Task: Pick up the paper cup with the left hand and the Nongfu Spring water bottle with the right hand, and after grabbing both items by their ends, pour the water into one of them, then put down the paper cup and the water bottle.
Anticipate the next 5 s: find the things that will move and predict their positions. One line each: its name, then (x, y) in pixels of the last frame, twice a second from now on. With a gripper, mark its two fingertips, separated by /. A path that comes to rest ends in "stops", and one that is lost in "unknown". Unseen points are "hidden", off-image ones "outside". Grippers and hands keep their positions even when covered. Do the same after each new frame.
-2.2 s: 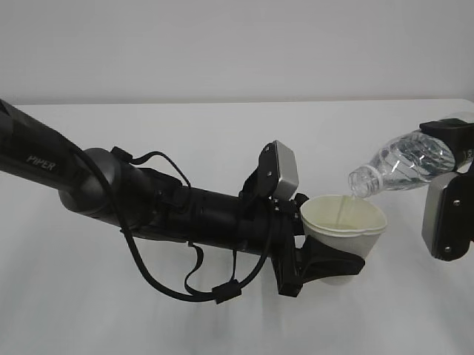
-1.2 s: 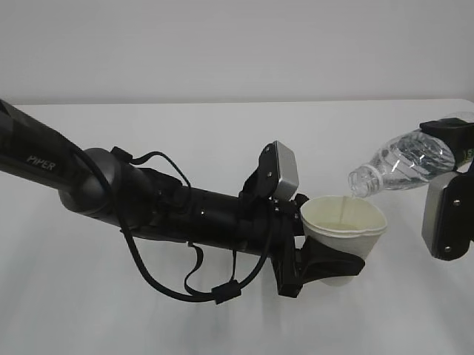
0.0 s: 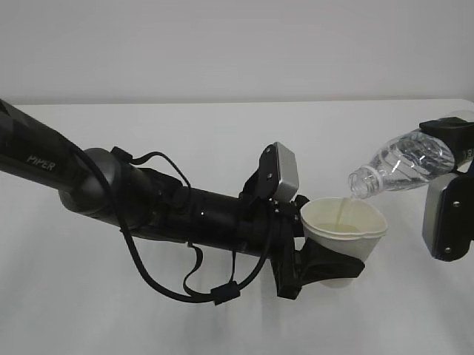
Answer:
white paper cup: (343, 240) (343, 241) (343, 241) (343, 241) (343, 241) (343, 241) (342, 242) (342, 238) (341, 232) (340, 222) (338, 212)
clear water bottle with green label: (424, 155) (424, 155) (424, 155) (424, 155) (424, 155) (424, 155) (424, 155) (425, 153) (427, 147) (430, 137) (432, 127)
robot's left gripper: (351, 234)/(361, 262) (351, 235)/(361, 263) (351, 235)/(361, 264) (351, 235)/(361, 264) (351, 235)/(361, 264) (351, 235)/(361, 264) (351, 235)/(361, 264) (351, 236)/(361, 264) (351, 227)/(363, 254) (349, 210)/(363, 233) (345, 203)/(361, 224)
robot's right gripper: (423, 160)/(426, 128) (423, 160)/(426, 128) (423, 160)/(426, 128) (423, 160)/(426, 128) (423, 160)/(426, 128) (423, 160)/(426, 128) (423, 160)/(426, 128) (421, 160)/(428, 127) (420, 156)/(433, 123) (424, 154)/(441, 121) (423, 146)/(445, 115)

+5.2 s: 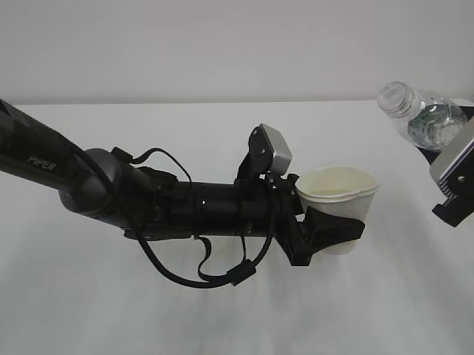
white paper cup: (337, 209) (337, 208) (336, 207) (337, 205) (337, 203) (336, 202) (336, 202) (335, 201) stops
clear water bottle with green label: (433, 123) (443, 104) (451, 89) (454, 88) (449, 104) (437, 131) (423, 151) (408, 150) (396, 148) (392, 153) (390, 155)
robot's left gripper: (345, 203)/(361, 224) (345, 203)/(361, 224) (344, 201)/(360, 221) (345, 200)/(361, 221) (345, 198)/(362, 218) (345, 196)/(362, 216) stops
robot's right gripper: (422, 144)/(446, 114) (422, 129)/(452, 104) (424, 111)/(458, 95) (431, 95)/(465, 88) (420, 110)/(451, 109) (407, 143)/(436, 142) (395, 174)/(423, 171) (382, 160)/(408, 157) (371, 162)/(395, 160) (369, 166)/(394, 163) (366, 166)/(397, 163)

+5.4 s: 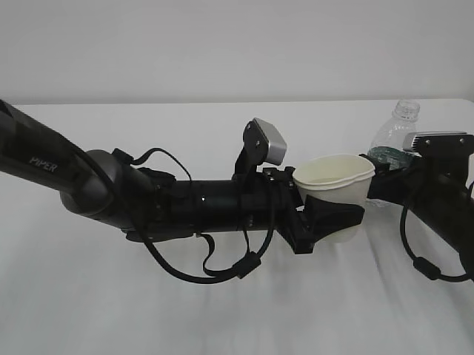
white paper cup: (334, 197) (325, 190) (309, 180) (282, 156) (253, 129) (223, 101) (205, 93) (184, 99) (170, 112) (161, 125) (146, 137)
robot's left gripper: (343, 191)/(360, 210) (339, 188)/(356, 206) (317, 175)/(333, 190) (293, 162)/(308, 176) (254, 123)/(269, 135) (227, 97)/(243, 109) (212, 88)/(229, 98) (187, 94)/(204, 103) (182, 103)/(199, 111) (173, 113)/(190, 121) (152, 136)/(171, 143)
robot's right gripper: (364, 163)/(400, 161) (365, 165)/(402, 163) (378, 178)/(416, 176) (388, 152)/(428, 150) (375, 154)/(413, 151) (369, 157)/(406, 152) (368, 157)/(405, 152) (366, 158)/(403, 153) (365, 159)/(401, 153) stops

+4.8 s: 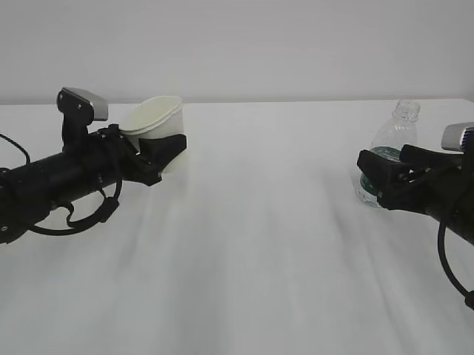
white paper cup: (155, 135) (129, 141) (109, 149) (111, 161) (112, 165) (112, 167) (113, 177) stops
robot's left gripper: (163, 130)/(182, 137) (120, 142)/(143, 146) (107, 153)/(130, 156) (108, 169)/(131, 172) (109, 164)/(132, 167) (109, 165)/(132, 168) (111, 176)/(133, 179) (109, 176)/(140, 181) (106, 186)/(138, 192) (94, 191)/(128, 197) (75, 186)/(111, 193)
robot's right gripper: (363, 159)/(400, 154) (362, 160)/(398, 154) (361, 160)/(397, 155) (360, 161)/(396, 155) (359, 161)/(394, 156) (359, 161)/(394, 156) (359, 161)/(394, 156) (359, 161)/(394, 156) (359, 161)/(394, 156) (358, 161)/(393, 156) (354, 155)/(388, 149)

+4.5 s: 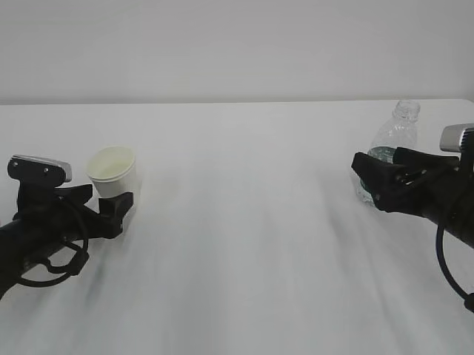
robot's left gripper: (93, 191)/(127, 197) (74, 185)/(111, 192) (64, 164)/(101, 173) (33, 114)/(74, 120) outside/(15, 50) outside outside outside stops
robot's right gripper: (358, 161)/(393, 156) (354, 154)/(388, 147) (385, 134)/(426, 125) (423, 116)/(470, 108) (470, 88)/outside outside outside stops

